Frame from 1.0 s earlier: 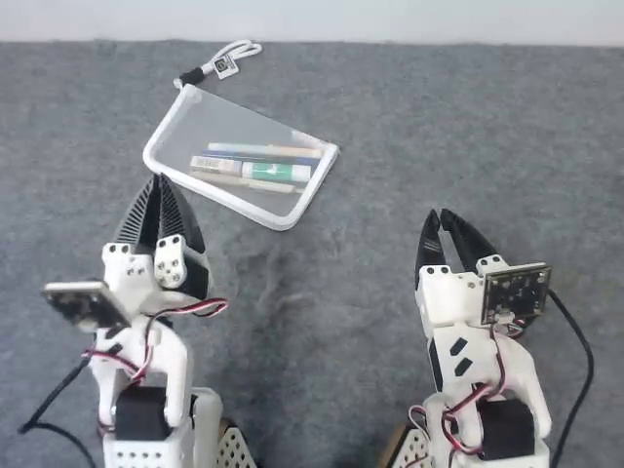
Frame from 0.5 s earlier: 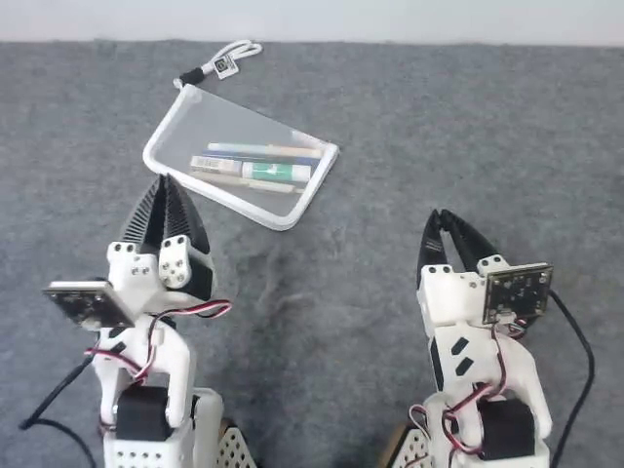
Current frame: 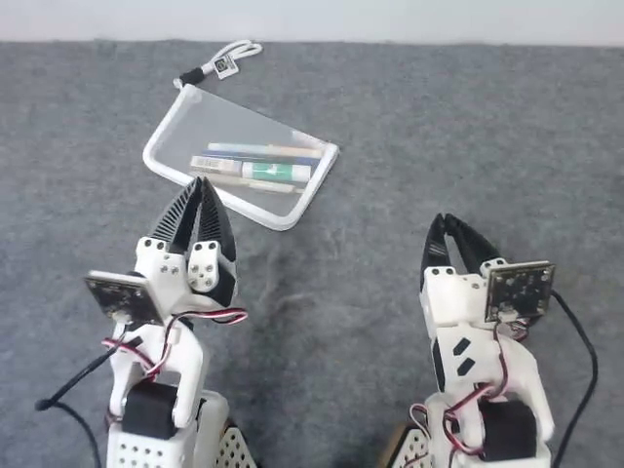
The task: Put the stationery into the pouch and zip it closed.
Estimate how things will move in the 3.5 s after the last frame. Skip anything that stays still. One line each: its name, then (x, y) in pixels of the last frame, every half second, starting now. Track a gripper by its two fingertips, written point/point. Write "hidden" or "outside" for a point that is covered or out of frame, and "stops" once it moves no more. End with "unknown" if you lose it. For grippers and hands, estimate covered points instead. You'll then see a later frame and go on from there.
left gripper: (199, 176)/(205, 176) (184, 189)/(201, 186) (156, 216)/(186, 209) (164, 237)/(169, 236) (172, 267)/(177, 266) (170, 303)/(176, 301) (167, 313)/(173, 311) (174, 311)/(179, 309)
right gripper: (440, 214)/(448, 214) (441, 223)/(448, 223) (420, 251)/(428, 250) (415, 292)/(423, 290) (418, 327)/(425, 325) stops

